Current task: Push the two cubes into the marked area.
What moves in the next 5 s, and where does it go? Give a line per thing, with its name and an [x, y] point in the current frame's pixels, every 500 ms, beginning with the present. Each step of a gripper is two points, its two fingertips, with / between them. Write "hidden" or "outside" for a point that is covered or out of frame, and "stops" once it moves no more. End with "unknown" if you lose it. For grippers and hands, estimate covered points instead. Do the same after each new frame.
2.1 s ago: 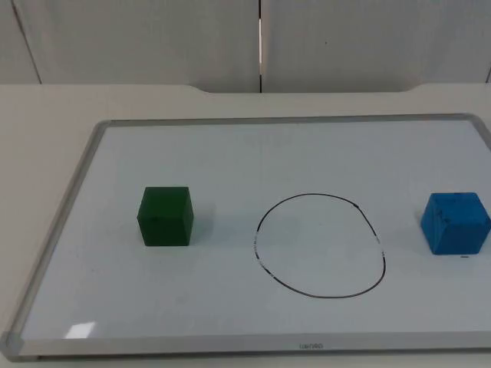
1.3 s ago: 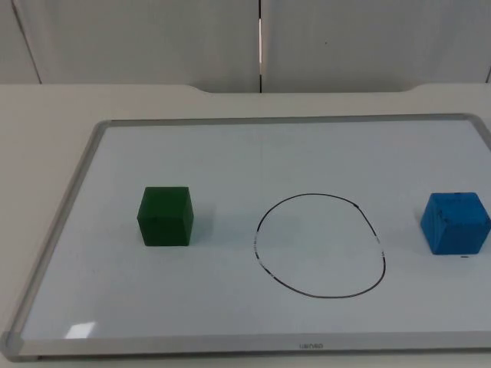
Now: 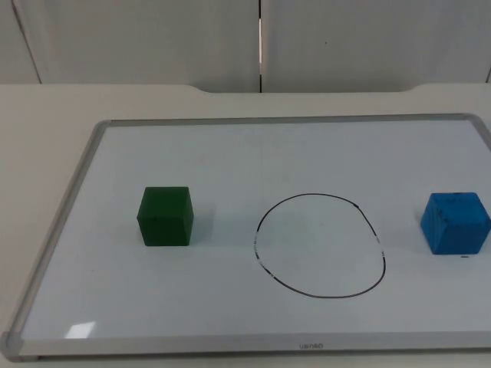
green cube: [166, 216] [166, 216] [166, 216] [166, 216] [166, 216] [166, 216] [166, 216] [166, 216] [168, 217] [171, 217] [188, 222]
robot's left gripper: outside [30, 110]/[30, 110] [64, 141]/[64, 141] [63, 138]/[63, 138] [80, 175]/[80, 175] [102, 208]/[102, 208] [100, 200]/[100, 200] [114, 212]/[114, 212] [123, 223]/[123, 223] [150, 221]/[150, 221] [164, 225]/[164, 225]

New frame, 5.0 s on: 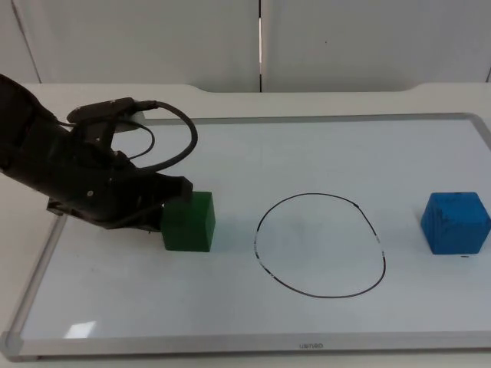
green cube: [188, 222] [199, 223] [224, 228] [232, 230] [241, 231] [249, 233] [257, 232] [266, 233] [277, 235] [287, 237] [297, 239]
robot's left gripper: [164, 225]/[164, 225] [175, 226]/[175, 226] [199, 235]/[199, 235] [202, 236]/[202, 236] [217, 243]/[217, 243] [220, 244]/[220, 244] [231, 233]/[231, 233] [237, 233]/[237, 233] [246, 235]/[246, 235] [255, 237]/[255, 237] [270, 237]/[270, 237]

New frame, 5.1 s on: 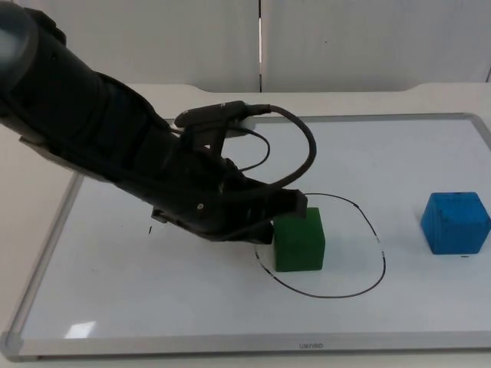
robot's left gripper: [271, 237]/[271, 237] [254, 227]/[254, 227] [185, 62]/[185, 62] outside outside outside outside outside outside outside outside

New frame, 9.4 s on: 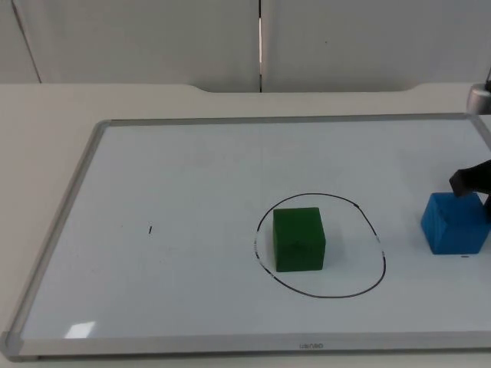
blue cube: [456, 223] [449, 224] [442, 224] [440, 225] [438, 225] [424, 225] [404, 227] [384, 232] [382, 232] [367, 234] [351, 235]
robot's right gripper: outside outside outside outside outside [468, 204]/[468, 204] [466, 204]/[466, 204] [446, 207]/[446, 207] [444, 208]/[444, 208] [411, 201]/[412, 201] [412, 202]/[412, 202]

